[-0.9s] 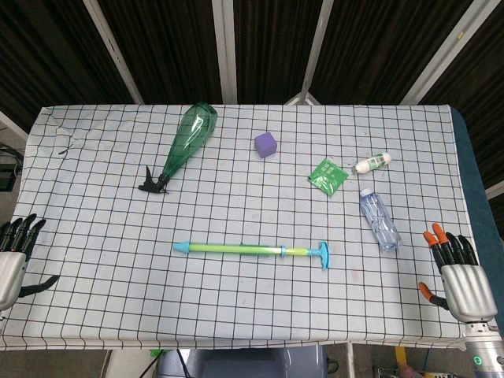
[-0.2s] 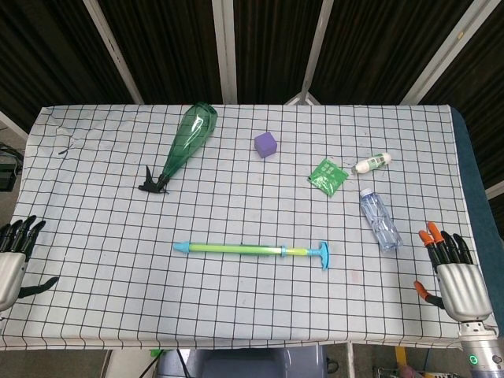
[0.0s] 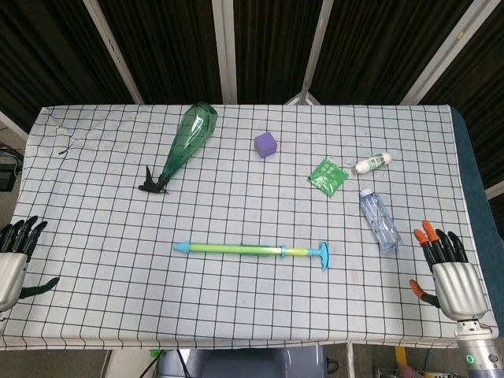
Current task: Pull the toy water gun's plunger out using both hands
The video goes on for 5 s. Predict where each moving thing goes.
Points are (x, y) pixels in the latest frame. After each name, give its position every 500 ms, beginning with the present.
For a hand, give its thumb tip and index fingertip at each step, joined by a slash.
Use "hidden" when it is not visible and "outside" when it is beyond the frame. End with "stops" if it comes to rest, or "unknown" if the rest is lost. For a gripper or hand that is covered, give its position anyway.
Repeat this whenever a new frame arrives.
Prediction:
left robot hand: (59, 279)/(46, 222) (62, 278)/(52, 222) (64, 279)/(54, 222) (65, 279)/(55, 223) (66, 279)/(57, 223) (66, 279)/(57, 223) (86, 270)/(81, 216) (134, 247)/(140, 208) (169, 251)/(173, 222) (191, 254)/(194, 232) (196, 253)/(196, 239)
right robot hand: (411, 281)/(416, 230) (365, 269)/(362, 243) (313, 269)/(310, 248) (310, 263)/(307, 247) (310, 261)/(308, 248) (308, 260)/(307, 250) (307, 260)/(306, 250) (305, 260)/(305, 251) (305, 261)/(305, 251) (306, 263)/(306, 252) (309, 264)/(309, 253)

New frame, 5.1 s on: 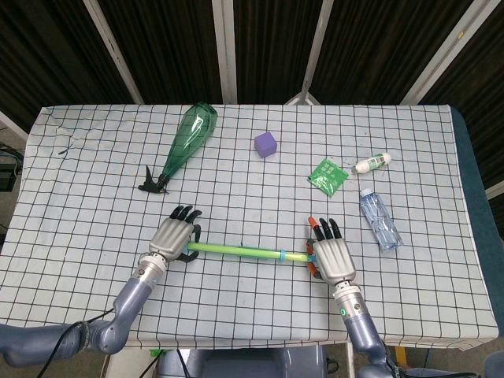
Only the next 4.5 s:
green and blue toy water gun: (251, 253) (250, 251) (247, 246) (245, 242) (250, 241) (254, 239) (255, 240) (254, 245) stops
left robot hand: (197, 253)/(197, 240) (192, 254)/(191, 242) (169, 250)/(168, 237) (150, 243)/(148, 230) (147, 245)/(145, 232) (149, 245)/(146, 232) (153, 251)/(161, 217) (149, 263)/(156, 212) (107, 272)/(103, 217) (58, 279)/(40, 223)
right robot hand: (310, 264)/(310, 253) (313, 259)/(313, 249) (325, 254)/(326, 244) (345, 251)/(346, 242) (358, 249)/(359, 239) (364, 246)/(365, 238) (369, 246)/(369, 215) (386, 259)/(386, 212) (398, 275)/(405, 221) (429, 287)/(446, 233)

